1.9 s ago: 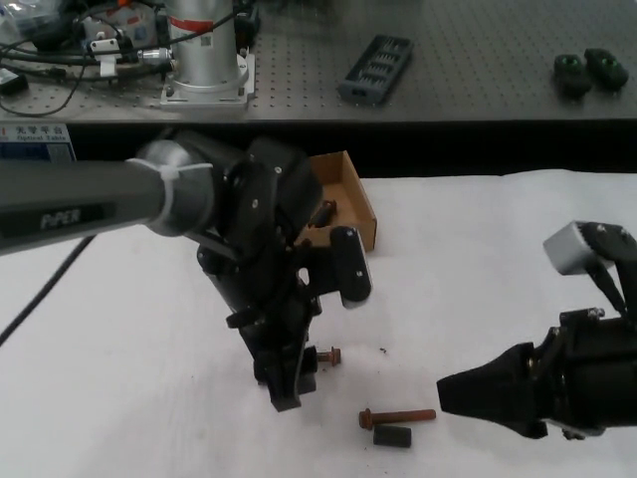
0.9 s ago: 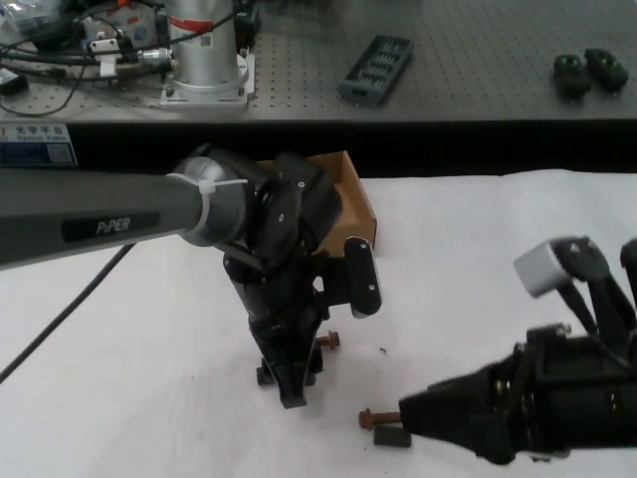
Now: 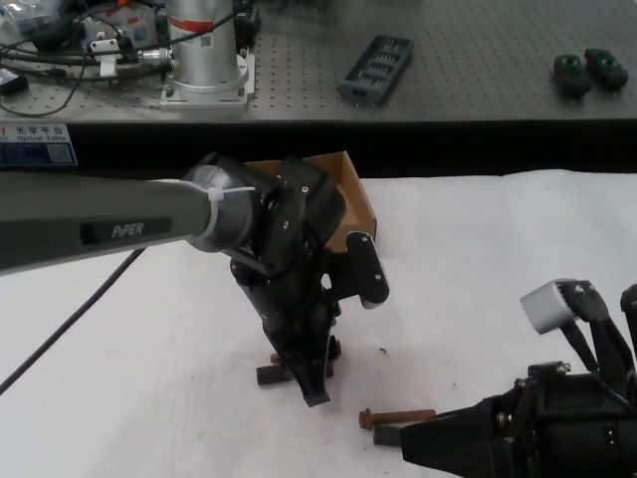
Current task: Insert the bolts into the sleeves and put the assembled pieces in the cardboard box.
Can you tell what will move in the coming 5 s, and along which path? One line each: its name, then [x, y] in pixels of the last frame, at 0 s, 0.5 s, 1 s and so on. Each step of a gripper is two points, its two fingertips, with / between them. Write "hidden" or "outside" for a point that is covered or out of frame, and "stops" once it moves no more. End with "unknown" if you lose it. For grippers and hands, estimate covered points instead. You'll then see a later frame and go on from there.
rusty bolt: [306, 354] [308, 328] [310, 166] [231, 114] [55, 124] [43, 152] hidden hidden hidden hidden hidden
black sleeve: [275, 374] [242, 419] [237, 425] [237, 425] [237, 425] hidden [237, 425] [237, 425] hidden hidden hidden
robot's left gripper: [317, 349]/[323, 375] [317, 336]/[320, 343] [314, 193]/[322, 194] [247, 62]/[256, 59] [29, 116]/[37, 111] [25, 136]/[33, 131] outside outside outside outside outside
robot's right gripper: [412, 437]/[433, 430] [411, 437]/[432, 430] [409, 435]/[425, 430] [350, 404]/[369, 399] [314, 388]/[338, 377] [246, 436]/[271, 415] [231, 420]/[258, 396] [232, 439]/[255, 418] [244, 428]/[261, 412] [251, 422]/[265, 408] [249, 418]/[258, 410]

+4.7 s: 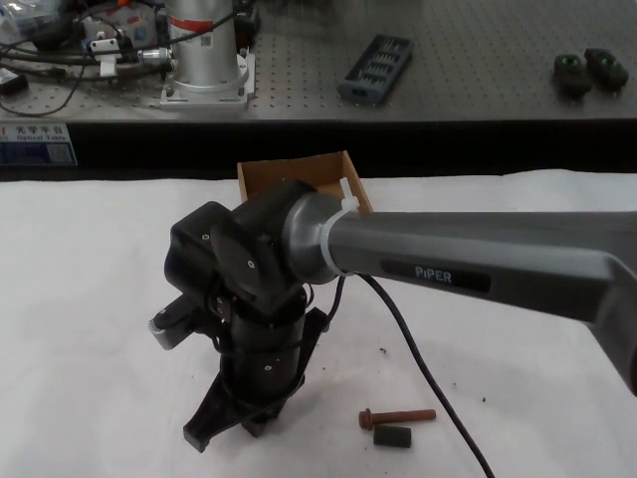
rusty bolt: hidden hidden [162, 168] [300, 172] [330, 182] [344, 201] [357, 220] [367, 233] [357, 221] [346, 208] [348, 217]
black sleeve: hidden hidden [298, 395] [353, 332] [367, 291] [366, 293] [364, 295] [364, 296] [367, 291] [371, 287] [369, 279]
robot's left gripper: outside outside [146, 165]/[151, 159] [294, 165]/[300, 160] [332, 181]/[337, 176] [358, 217]/[363, 213] [365, 230]/[370, 226] [364, 229]/[369, 225] [359, 203]/[364, 198] [345, 199]/[350, 195] [350, 215]/[355, 210]
robot's right gripper: [253, 420]/[262, 410] [253, 381]/[263, 374] [286, 410]/[295, 404] [352, 345]/[359, 343] [362, 308]/[367, 307] [360, 308]/[365, 307] [361, 310]/[366, 309] [361, 311]/[367, 309] [361, 309]/[366, 307] [369, 303]/[374, 302] [367, 299]/[372, 298]

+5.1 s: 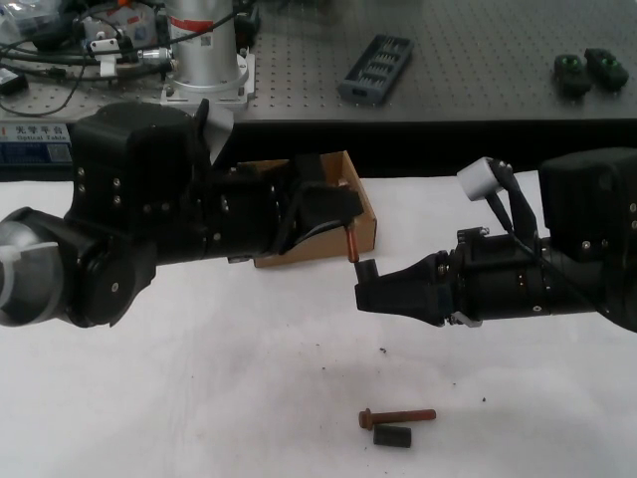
rusty bolt: [349, 220] [350, 221] [356, 228] [360, 206] [363, 185] [366, 171] [367, 180] [361, 155] [331, 171] [303, 209] [339, 218]
black sleeve: [368, 278] [366, 279] [363, 279] [365, 253] [366, 228] [368, 207] [368, 196] [361, 155] [331, 166] [303, 206] [341, 217]
robot's left gripper: [351, 216]/[356, 212] [353, 218]/[358, 213] [360, 223]/[365, 219] [366, 184]/[370, 181] [368, 171]/[372, 168] [369, 167]/[373, 164] [360, 180]/[379, 173] [247, 154]/[270, 138] [227, 184]/[254, 175] [224, 176]/[252, 167] [311, 242]/[348, 244]
robot's right gripper: [366, 294]/[371, 293] [364, 295]/[369, 294] [362, 295]/[367, 294] [367, 254]/[371, 254] [366, 231]/[370, 232] [365, 220]/[369, 221] [366, 221]/[369, 222] [387, 173]/[391, 176] [324, 162]/[329, 167] [290, 161]/[311, 182] [419, 166]/[445, 170]

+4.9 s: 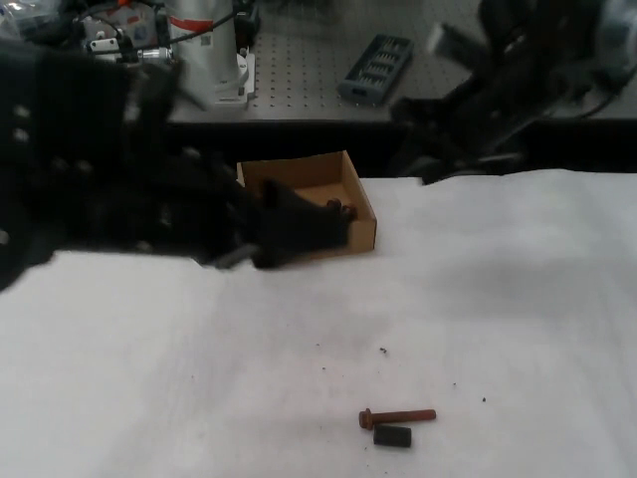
rusty bolt: [396, 417] [396, 417] [396, 417] [396, 417] [391, 417] [377, 416] [311, 397] [242, 403] [223, 415] stops
black sleeve: [392, 436] [392, 436] [392, 436] [392, 436] [392, 443] [391, 461] [391, 468] stops
robot's left gripper: [284, 203]/[315, 205] [305, 286]/[344, 255] [219, 250]/[239, 217] [205, 212]/[224, 174] [206, 212]/[225, 174] [206, 212]/[225, 174] [207, 212]/[226, 174] [193, 216]/[214, 179] [166, 310]/[198, 276] [190, 439]/[222, 402] [202, 440]/[229, 409]
robot's right gripper: [395, 167]/[419, 175] [448, 300]/[474, 299] [373, 379]/[392, 356] [379, 409]/[391, 381] [391, 433]/[401, 410] [392, 412]/[397, 409] [283, 353]/[287, 356] [293, 375]/[321, 385] [373, 329]/[402, 318] [422, 386]/[449, 370] [446, 429]/[473, 412]

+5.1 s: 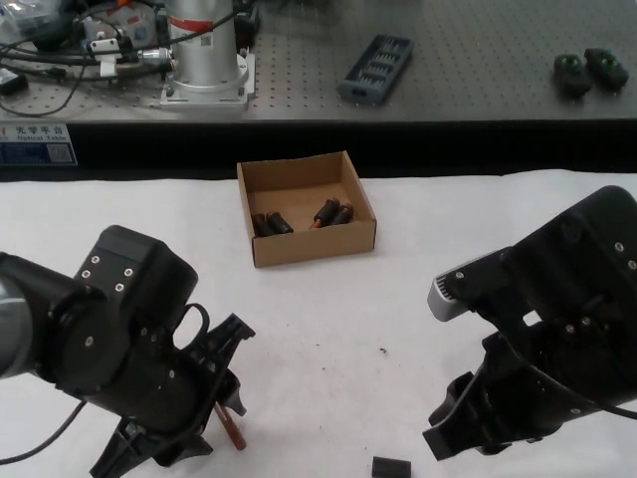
rusty bolt: [223, 415] [223, 415] [223, 418] [230, 426] [232, 428] [230, 429] [223, 439] [243, 310] [259, 196] [267, 152] [268, 153]
robot's left gripper: [203, 442]/[230, 410] [213, 412]/[237, 390] [177, 417]/[204, 397] [198, 424]/[225, 404] [207, 430]/[234, 410] [208, 441]/[229, 427] [216, 443]/[224, 437] [244, 382]/[252, 378] [259, 175]/[267, 173] [261, 147]/[269, 145] [263, 148]/[270, 145]
robot's right gripper: [443, 424]/[470, 408] [438, 422]/[466, 408] [435, 418]/[463, 404] [429, 408]/[457, 395] [429, 408]/[457, 395] [429, 408]/[457, 395] [429, 408]/[457, 395] [430, 432]/[449, 406] [412, 452]/[422, 422] outside/[388, 465] outside/[391, 464]

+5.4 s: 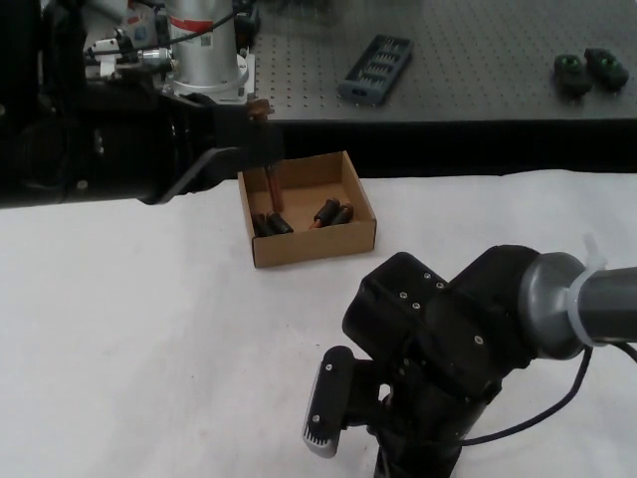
rusty bolt: [269, 154] [265, 154] [237, 153] [283, 202] [302, 235] [317, 261] [322, 269] [321, 266] [319, 265] [318, 269] [317, 272]
black sleeve: hidden [339, 424] [348, 327] [353, 336] [353, 337] [350, 337] [345, 335] [344, 335] [342, 335] [340, 332] [338, 331]
robot's left gripper: [265, 149]/[272, 147] [265, 147]/[272, 146] [232, 152]/[235, 147] [316, 218]/[318, 214] [309, 262]/[313, 260] [318, 256]/[322, 254] [321, 261]/[325, 259] [318, 255]/[322, 254] [318, 255]/[322, 254] [317, 254]/[321, 254] [317, 265]/[321, 264]
robot's right gripper: outside/[396, 470] [336, 427]/[344, 420] [343, 335]/[350, 328] [348, 335]/[355, 329] [350, 332]/[357, 326] [341, 342]/[347, 337] [339, 344]/[346, 338] [338, 345]/[344, 339] [338, 345]/[344, 339] [335, 347]/[340, 341] [332, 341]/[338, 334]

